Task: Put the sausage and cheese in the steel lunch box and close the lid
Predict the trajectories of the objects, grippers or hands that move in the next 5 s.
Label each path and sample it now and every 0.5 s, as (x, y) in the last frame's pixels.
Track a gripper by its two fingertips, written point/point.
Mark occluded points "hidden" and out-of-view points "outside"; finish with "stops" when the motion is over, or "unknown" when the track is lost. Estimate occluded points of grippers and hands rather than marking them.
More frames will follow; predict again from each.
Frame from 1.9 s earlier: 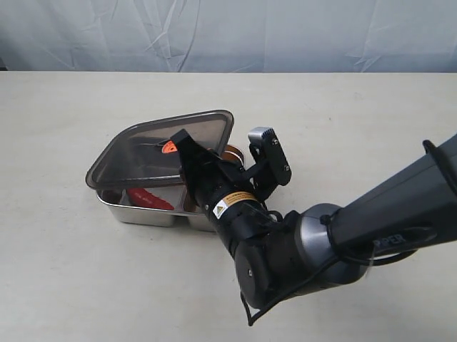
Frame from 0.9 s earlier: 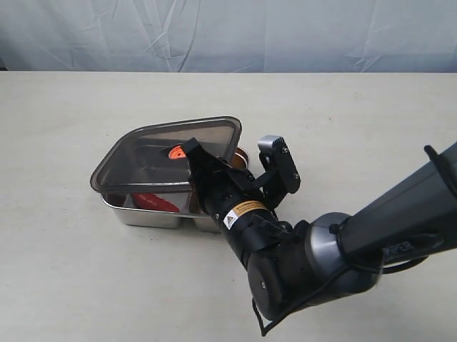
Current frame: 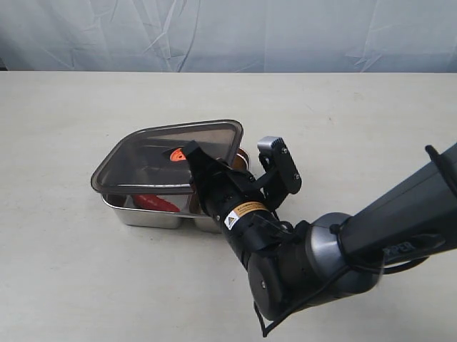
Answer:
dark transparent lid with orange valve: (169, 158) (174, 160) (180, 162) (181, 167) (181, 168) (181, 168) (181, 170) (181, 173) (182, 175) stops
steel lunch box: (177, 185) (181, 186) (187, 188) (188, 189) (188, 189) (188, 189) (188, 189) stops
red sausage: (154, 202) (159, 204) (165, 206) (166, 207) stops
robot's right gripper: (198, 165)/(205, 172) (201, 166)/(207, 173) (210, 167)/(217, 175) (207, 171)/(232, 192) (205, 173)/(232, 194) (200, 178)/(230, 197) (204, 184)/(236, 202) (204, 194)/(239, 210) (203, 197)/(239, 213) (207, 203)/(244, 218) (217, 211)/(255, 225)

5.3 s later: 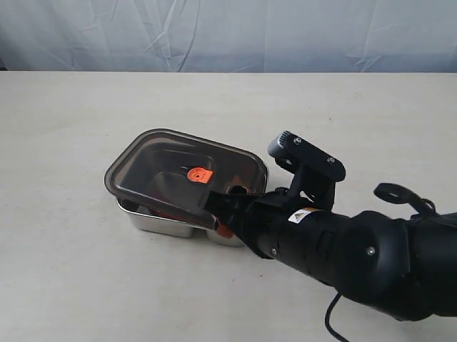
dark transparent lid with orange valve: (186, 178) (186, 178) (186, 178) (186, 178) (186, 178) (186, 178) (186, 178) (186, 178) (191, 178) (199, 179) (199, 180)
robot's left gripper: outside outside outside outside (71, 118)/(72, 118) (129, 149)/(129, 149) (135, 138)/(135, 138) (119, 152)/(119, 152) (124, 173)/(124, 173) (131, 179)/(131, 179) (115, 155)/(116, 155)
robot's right gripper: (215, 208)/(254, 222) (206, 200)/(245, 209) (203, 196)/(241, 203) (213, 214)/(218, 214) (202, 266)/(202, 266) (202, 289)/(202, 289) (202, 291)/(203, 291) (202, 295)/(203, 295) (202, 295)/(203, 295) (203, 293)/(203, 292) (213, 194)/(213, 193)

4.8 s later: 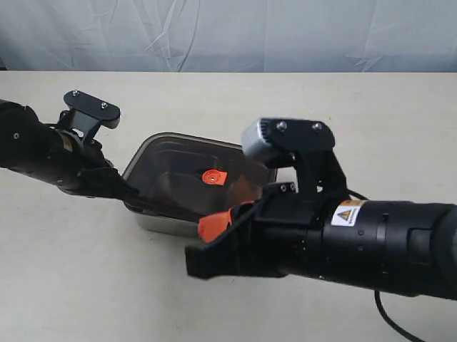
robot's left gripper: (119, 185)/(119, 185) (144, 142)/(144, 143) (140, 179)/(141, 180) (143, 185)/(143, 185) (152, 183)/(152, 183) (141, 183)/(142, 183) (133, 157)/(133, 157) (44, 110)/(44, 111) outside outside outside
robot's right gripper: (204, 229)/(205, 229) (221, 189)/(221, 189) (224, 210)/(224, 210) (225, 205)/(225, 205) (226, 205)/(226, 205) (228, 194)/(229, 194) (227, 158)/(228, 158) (243, 77)/(243, 77) (306, 136)/(306, 136) (291, 186)/(291, 186) (212, 175)/(212, 175)

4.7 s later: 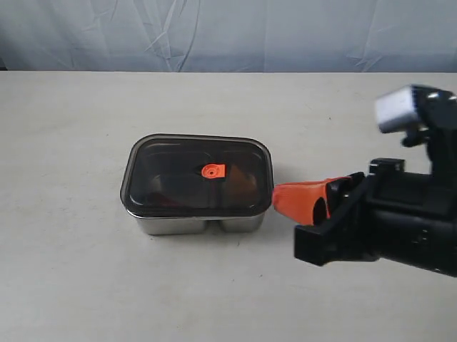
robot's right gripper: (275, 198)/(275, 198) (158, 125)/(158, 125) (149, 105)/(149, 105) (148, 130)/(148, 130) (146, 129)/(146, 129) (150, 121)/(151, 121) (154, 132)/(155, 132) (153, 131)/(153, 131) (132, 120)/(132, 120) (130, 190)/(131, 190) (141, 201)/(141, 201)

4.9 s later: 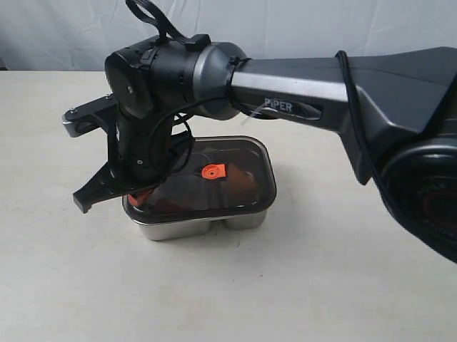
robot's right gripper: (140, 200)/(140, 200) (140, 203)/(141, 203) (194, 89)/(194, 89) (456, 205)/outside (439, 322)/(439, 322) (438, 322)/(439, 322) (429, 315)/(429, 315) (429, 315)/(429, 315) (433, 309)/(433, 309) outside outside

